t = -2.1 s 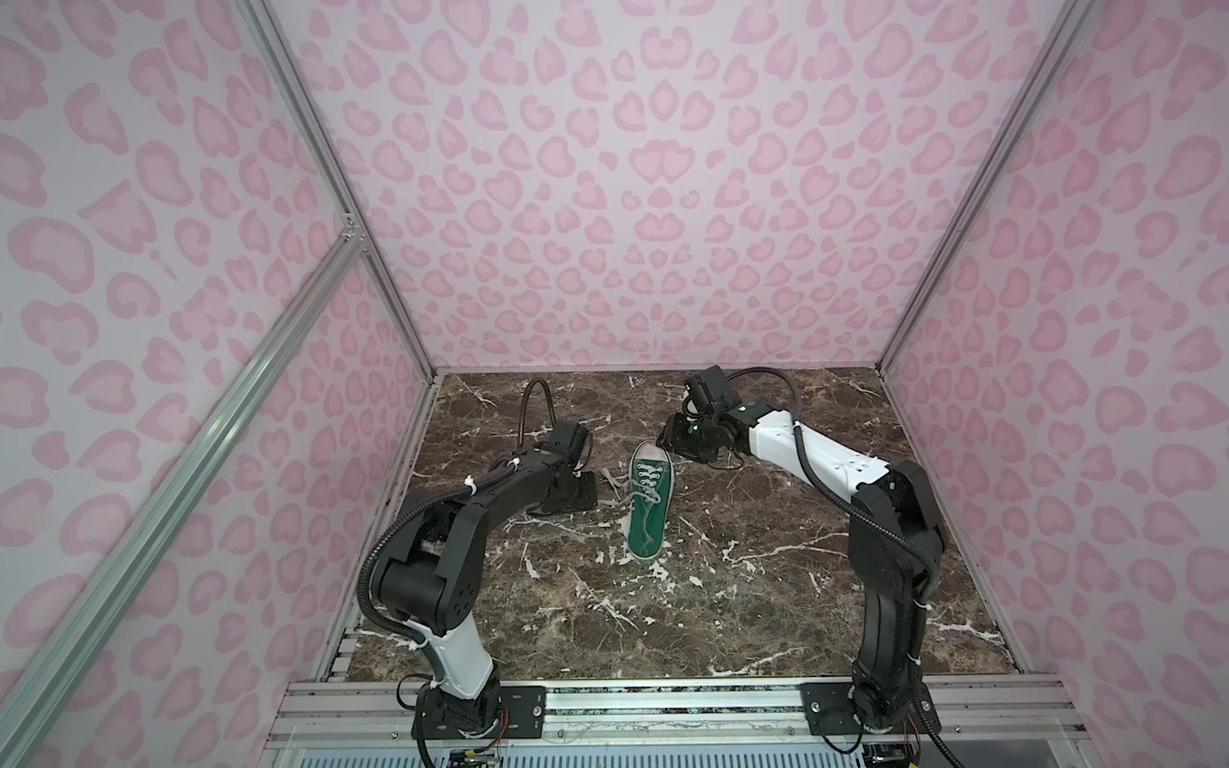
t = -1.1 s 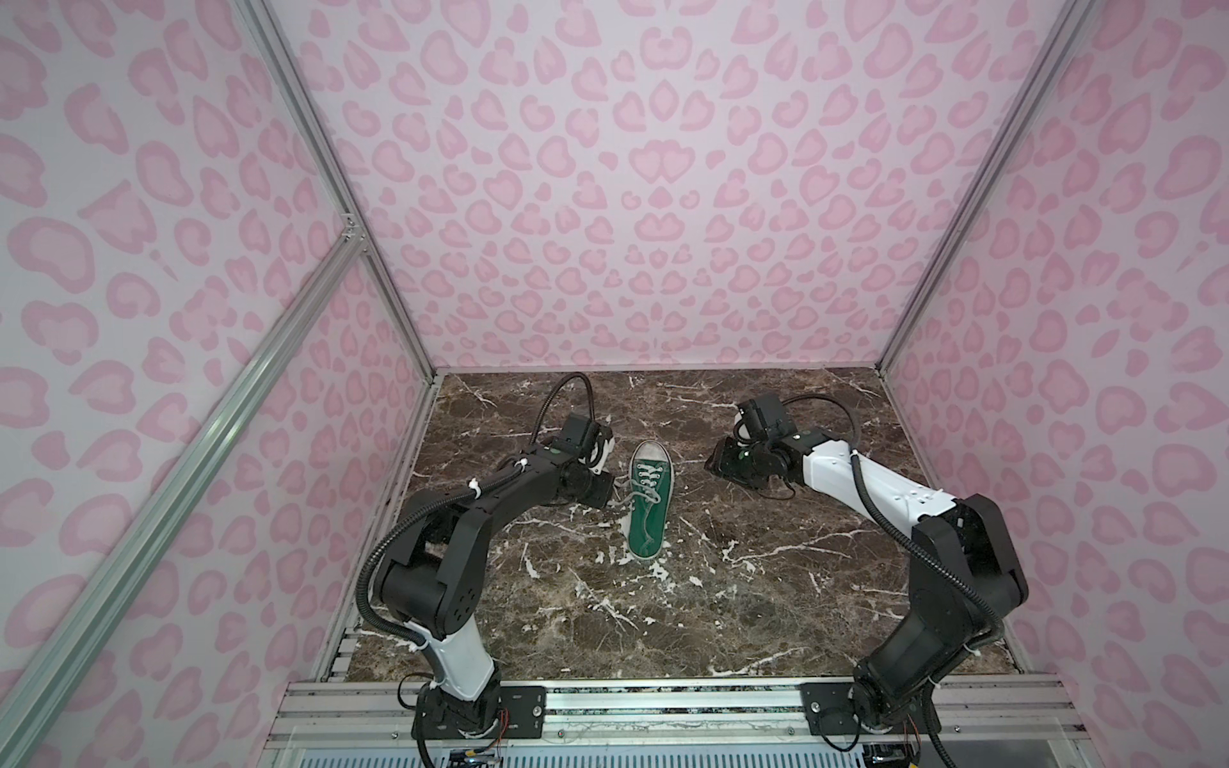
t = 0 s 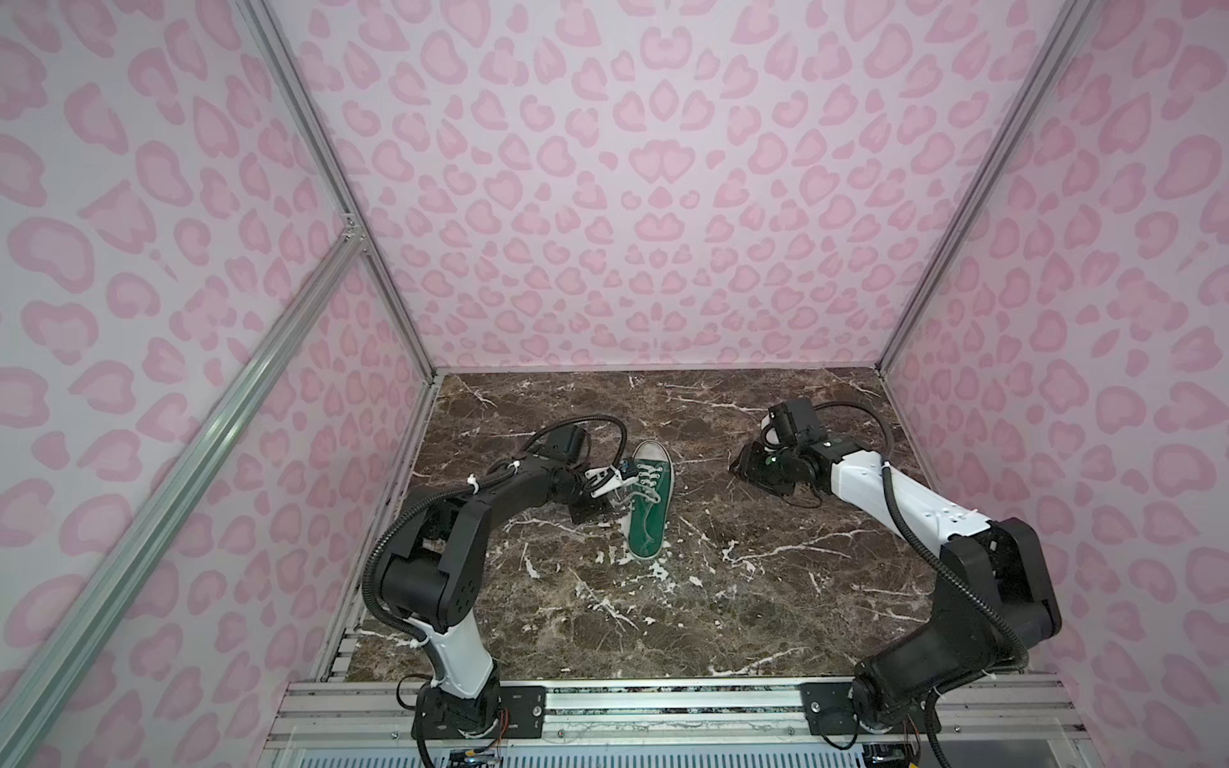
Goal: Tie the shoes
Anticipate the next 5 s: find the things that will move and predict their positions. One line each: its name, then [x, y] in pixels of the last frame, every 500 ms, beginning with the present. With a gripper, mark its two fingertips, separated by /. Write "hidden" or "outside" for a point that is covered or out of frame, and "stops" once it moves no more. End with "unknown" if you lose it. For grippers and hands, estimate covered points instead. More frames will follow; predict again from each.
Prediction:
robot's left gripper: [606, 495]/[611, 508] [617, 495]/[621, 509] [619, 501]/[620, 509] [618, 502]/[618, 502] [628, 490]/[628, 490] [649, 473]/[649, 473] [659, 475]/[659, 475] [664, 475]/[666, 477] [659, 465]/[673, 480] [637, 459]/[652, 473] [603, 501]/[621, 508]

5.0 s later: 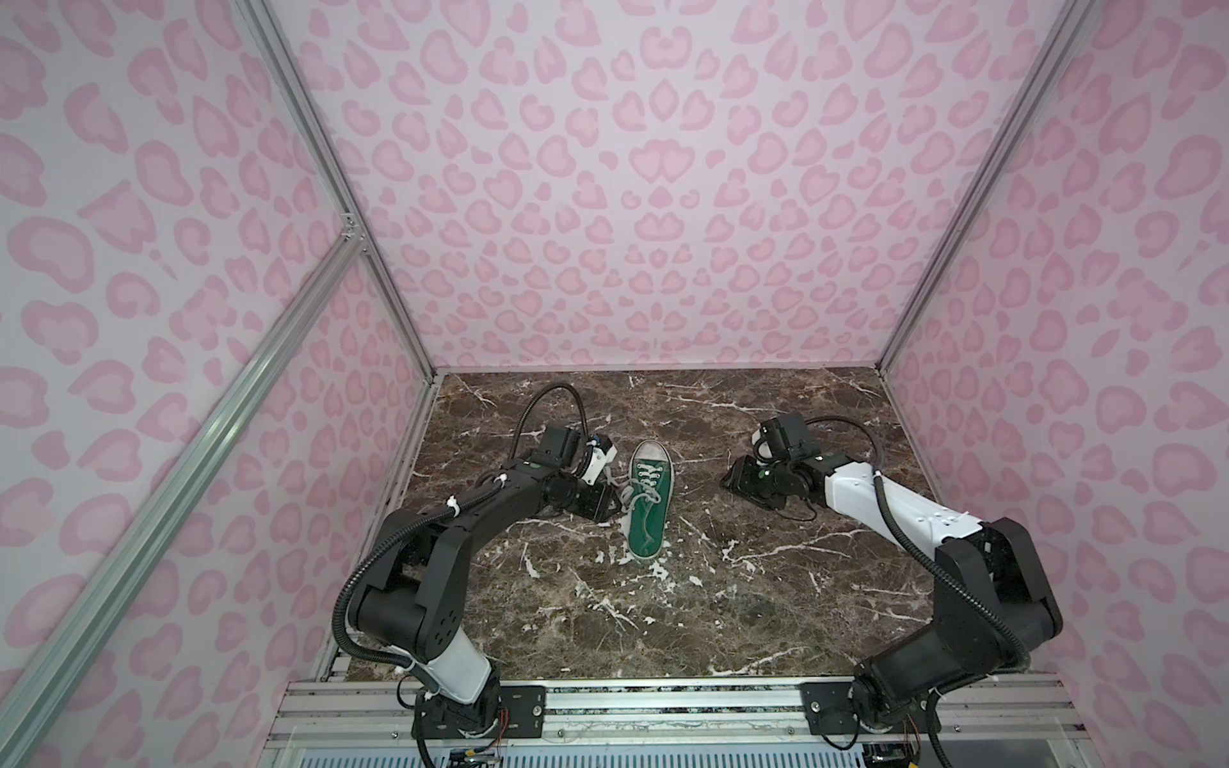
robot's left gripper: [603, 501]/[621, 508] [614, 498]/[629, 501] [617, 506]/[626, 507] [621, 500]/[627, 502] [624, 497]/[624, 498] [640, 481]/[640, 481] [656, 466]/[656, 466] [656, 462]/[656, 462] [656, 462]/[656, 462] [648, 460]/[657, 462] [618, 479]/[630, 483]
robot's right gripper: [722, 485]/[740, 493] [722, 483]/[740, 492] [722, 484]/[740, 493] [727, 487]/[744, 496] [729, 487]/[747, 496] [731, 491]/[748, 500] [718, 491]/[736, 499] [660, 481]/[675, 480] [650, 482]/[660, 481] stops

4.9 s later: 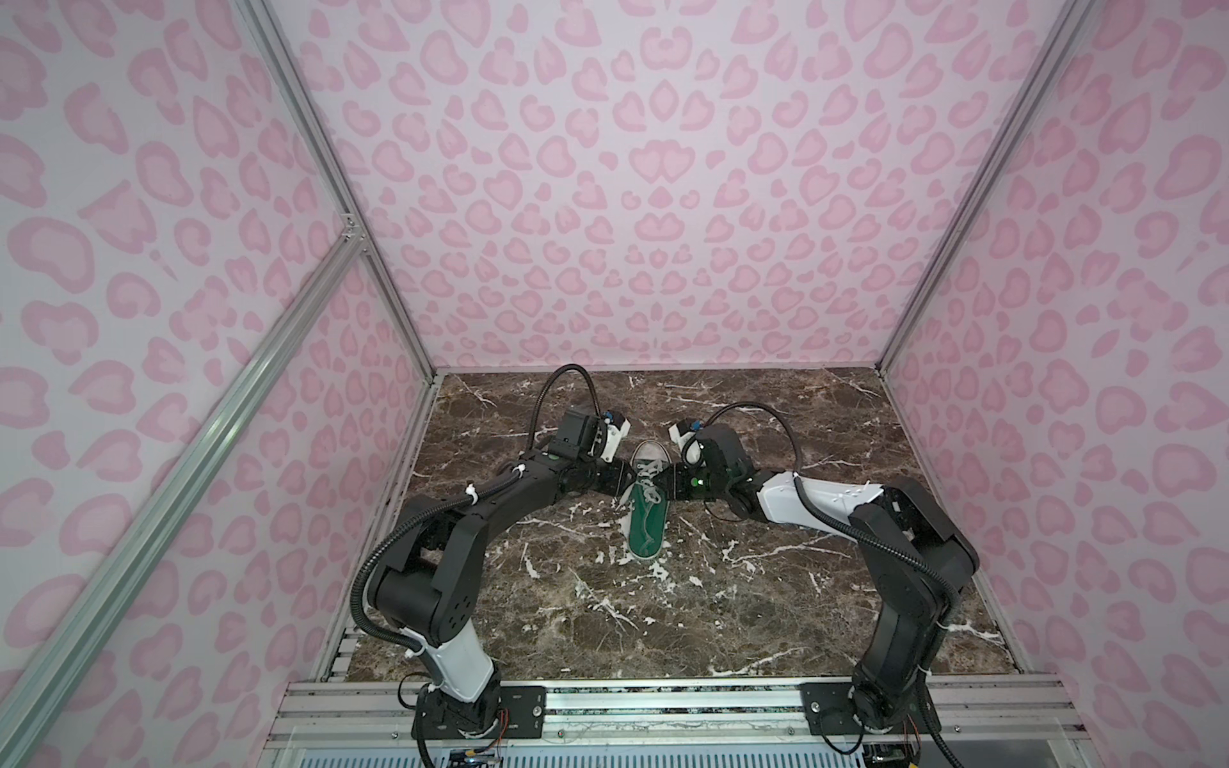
robot's left gripper: [624, 473]/[635, 476] [618, 492]/[630, 494] [628, 487]/[637, 489] [627, 485]/[627, 485] [611, 502]/[611, 502] [610, 531]/[610, 531] [609, 534]/[618, 537] [601, 516]/[613, 520] [605, 486]/[619, 490] stops

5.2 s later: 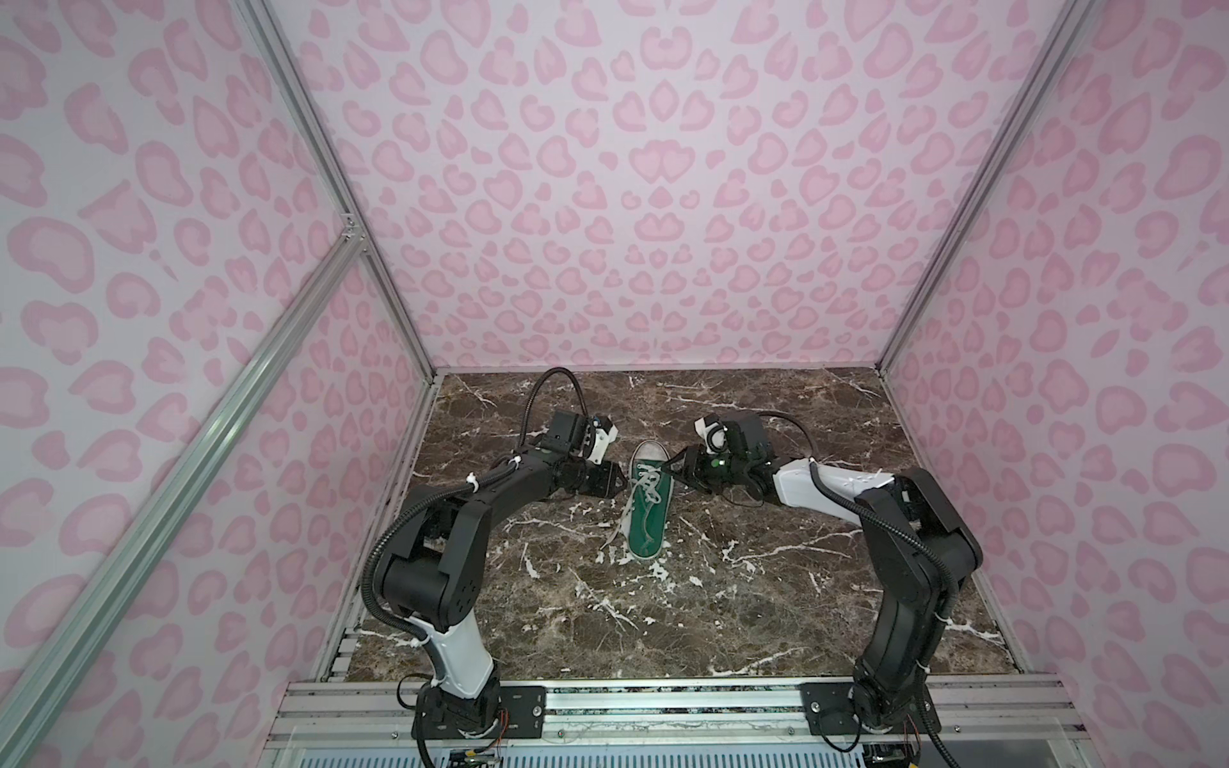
robot's left gripper: [613, 481]/[627, 483] [618, 475]/[631, 473] [621, 477]/[632, 475] [625, 482]/[634, 480] [629, 482]/[638, 480] [634, 478]/[634, 478] [634, 474]/[634, 474] [637, 476]/[637, 476] stops
robot's right gripper: [663, 467]/[673, 475] [675, 470]/[686, 477] [677, 474]/[688, 481] [678, 477]/[689, 484] [678, 478]/[689, 484] [679, 480]/[689, 486] [652, 473]/[659, 478] [636, 472]/[639, 474] [643, 483]/[645, 485] [648, 475]/[653, 479] [666, 491]/[671, 495]

